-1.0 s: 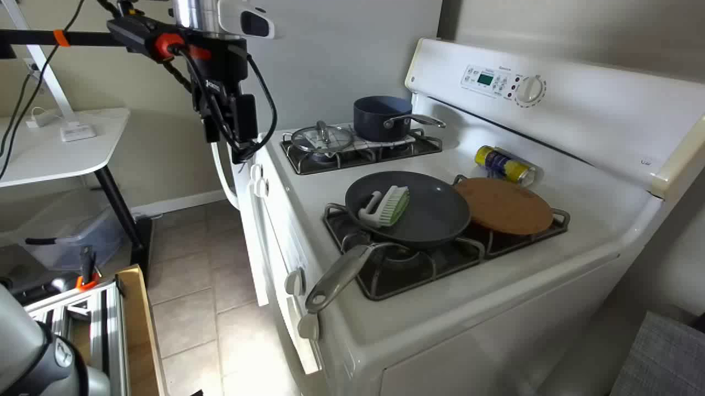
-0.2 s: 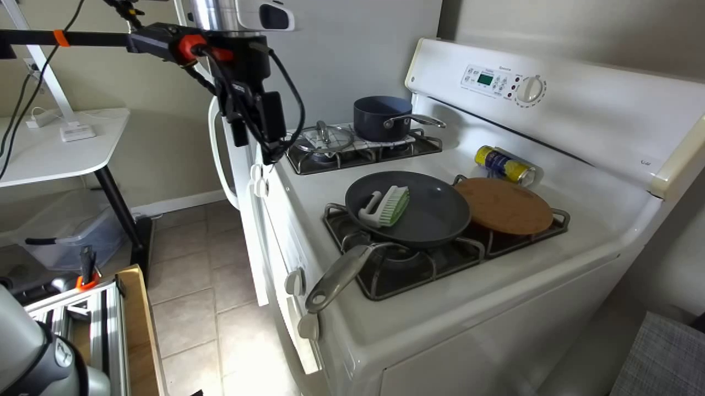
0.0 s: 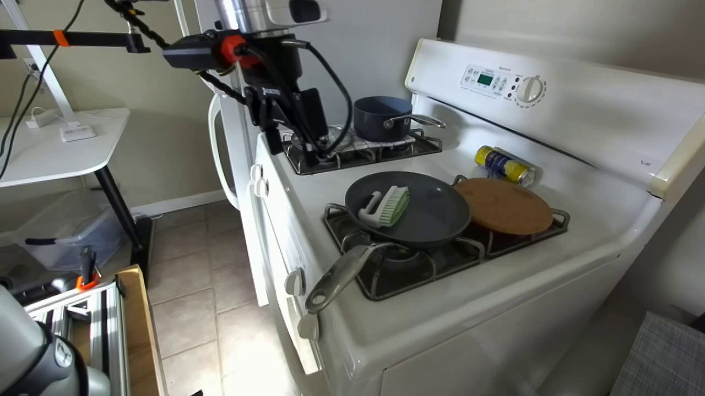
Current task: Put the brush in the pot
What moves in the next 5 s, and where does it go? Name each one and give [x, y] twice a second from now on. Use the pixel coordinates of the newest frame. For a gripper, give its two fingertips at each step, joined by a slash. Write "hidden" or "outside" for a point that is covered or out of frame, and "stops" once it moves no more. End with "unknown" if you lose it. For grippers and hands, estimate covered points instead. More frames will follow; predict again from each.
white and green scrub brush: [384, 207] [384, 207] [384, 207] [384, 207] [384, 207] [384, 207] [384, 206] [389, 194] [408, 147] [405, 111] [381, 89]
gripper: [313, 165]/[279, 154] [414, 196]/[361, 191] [420, 196]/[367, 192] [425, 206]/[374, 200] [429, 203]/[381, 198] [422, 199]/[376, 196] [407, 218]/[378, 214] [406, 210]/[392, 208] [433, 142]/[418, 141] [432, 122]/[417, 121] [394, 88]/[383, 89]

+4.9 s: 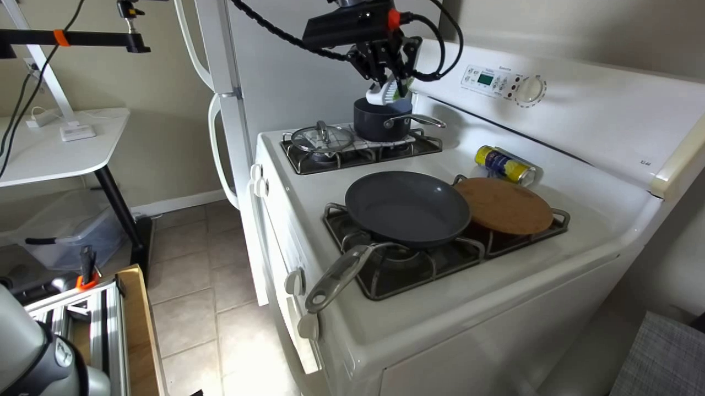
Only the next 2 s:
white and green scrub brush: [384, 90] [370, 85] [373, 83] [378, 83] [381, 106]
gripper: [403, 95]/[391, 96] [384, 89]/[374, 90] [387, 82]/[377, 83] [392, 85]/[383, 86] [394, 111]/[385, 111]

